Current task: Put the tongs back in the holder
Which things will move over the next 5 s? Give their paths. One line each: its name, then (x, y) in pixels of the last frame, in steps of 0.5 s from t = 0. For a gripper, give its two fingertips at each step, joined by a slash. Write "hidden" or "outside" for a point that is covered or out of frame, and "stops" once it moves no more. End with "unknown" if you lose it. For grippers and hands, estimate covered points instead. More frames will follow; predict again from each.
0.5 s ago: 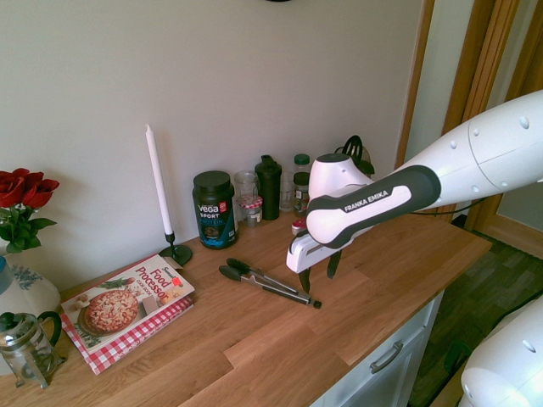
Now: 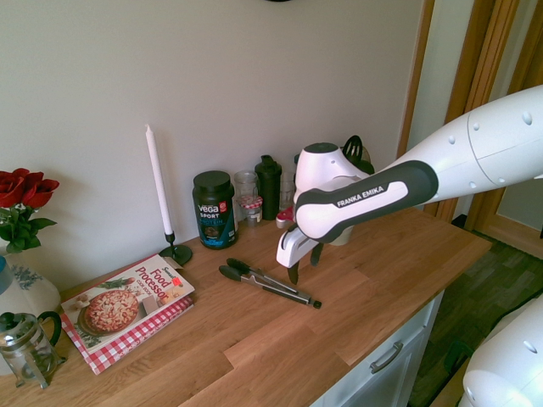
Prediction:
metal tongs with black tips: (266, 282) (266, 282) (266, 282) (266, 282) (265, 277) (262, 262) (259, 248) (270, 208) (298, 175) (332, 143) (336, 171)
robot gripper: (294, 284)/(314, 265) (268, 290)/(286, 271) (241, 297)/(259, 276) (243, 295)/(256, 275) (243, 284)/(253, 268) (242, 262)/(251, 250) (241, 240)/(248, 233) (263, 197)/(269, 192) (294, 163)/(299, 159) (328, 130)/(333, 126) (332, 159)/(337, 156)

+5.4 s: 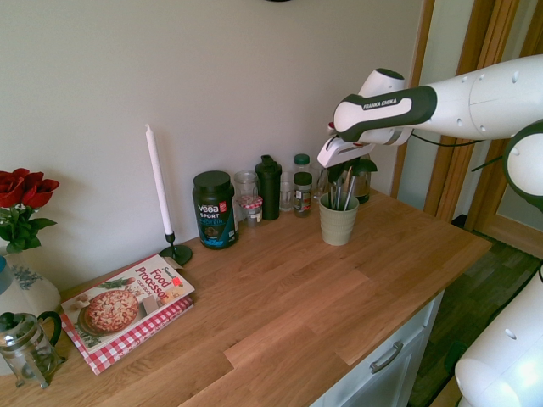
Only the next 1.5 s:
robot gripper: (332, 182)/(337, 178) (332, 184)/(344, 176) (329, 175)/(348, 165) (327, 168)/(349, 156)

